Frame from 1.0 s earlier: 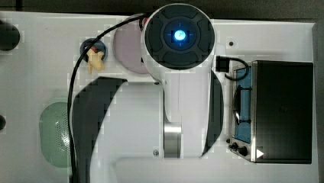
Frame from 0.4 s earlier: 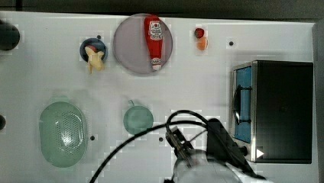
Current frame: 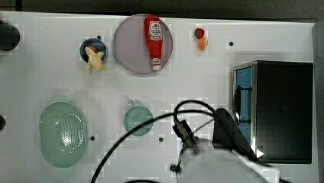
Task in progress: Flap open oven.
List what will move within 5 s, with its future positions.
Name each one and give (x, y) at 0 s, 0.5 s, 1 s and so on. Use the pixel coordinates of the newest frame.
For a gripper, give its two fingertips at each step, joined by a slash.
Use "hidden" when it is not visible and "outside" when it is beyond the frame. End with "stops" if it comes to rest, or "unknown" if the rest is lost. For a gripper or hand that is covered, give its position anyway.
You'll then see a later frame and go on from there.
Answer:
blue oven door with black handle: (242, 105) (242, 105) (242, 105) (242, 105) (242, 105) (242, 105) (242, 105) (230, 104) (220, 103) (215, 103) (215, 103)
gripper: (197, 150)/(187, 135) (205, 132)/(197, 122) (244, 120)/(235, 116) (261, 111)/(252, 109) (250, 110)/(242, 109) (251, 109)/(242, 108) (246, 108)/(238, 108) (227, 104)/(220, 104) (205, 104)/(198, 105) (195, 110)/(190, 110) (183, 99)/(177, 96)

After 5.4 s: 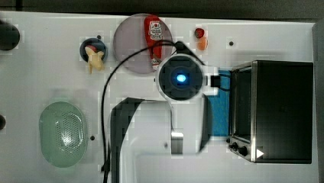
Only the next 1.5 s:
gripper: (181, 86)/(174, 79) (190, 101)/(181, 91) (193, 102)/(185, 92) (191, 104)/(184, 94)

